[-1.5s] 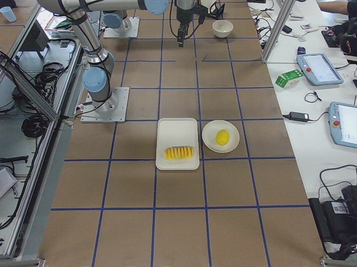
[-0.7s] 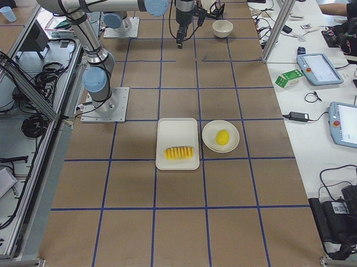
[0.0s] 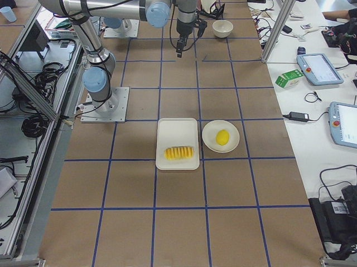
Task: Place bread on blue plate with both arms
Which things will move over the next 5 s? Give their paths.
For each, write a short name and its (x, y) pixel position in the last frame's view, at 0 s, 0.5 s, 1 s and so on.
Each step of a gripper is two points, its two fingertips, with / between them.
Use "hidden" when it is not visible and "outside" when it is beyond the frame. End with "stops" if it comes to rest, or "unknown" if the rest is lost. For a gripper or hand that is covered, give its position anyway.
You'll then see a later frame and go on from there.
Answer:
ridged yellow bread: (179, 152) (179, 152) (179, 152) (179, 152) (179, 152) (179, 152) (179, 152) (179, 152) (180, 151) (183, 143) (186, 131)
black robot gripper: (179, 58)/(179, 54) (176, 84)/(176, 79) (174, 109)/(174, 104) (174, 129)/(174, 124) (176, 144)/(176, 138) (178, 159)/(178, 152) (179, 161)/(179, 154) (179, 160)/(179, 153) (180, 156)/(180, 149) (182, 147)/(182, 141) (186, 134)/(186, 128)

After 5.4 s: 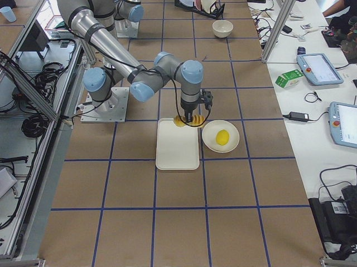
ridged yellow bread: (189, 121) (191, 111) (193, 97) (195, 83) (196, 70) (196, 62) (197, 55) (198, 50) (199, 46) (197, 48) (196, 50)
blue plate: hidden hidden hidden hidden hidden hidden (201, 39) (198, 46) (194, 53) stops
black robot gripper: (189, 123)/(189, 118) (191, 113)/(191, 108) (192, 99)/(192, 94) (193, 85)/(193, 80) (195, 71)/(195, 67) (195, 62)/(195, 58) (195, 55)/(195, 52) (196, 51)/(196, 47) (196, 47)/(196, 43) (195, 49)/(195, 45) (194, 51)/(194, 47)

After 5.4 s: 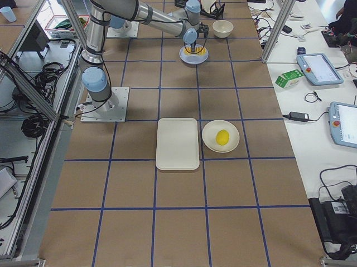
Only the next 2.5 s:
black robot gripper: (193, 53)/(193, 49) (194, 55)/(194, 51) (194, 57)/(194, 53) (192, 56)/(192, 52) (188, 53)/(188, 50) (184, 51)/(184, 47)

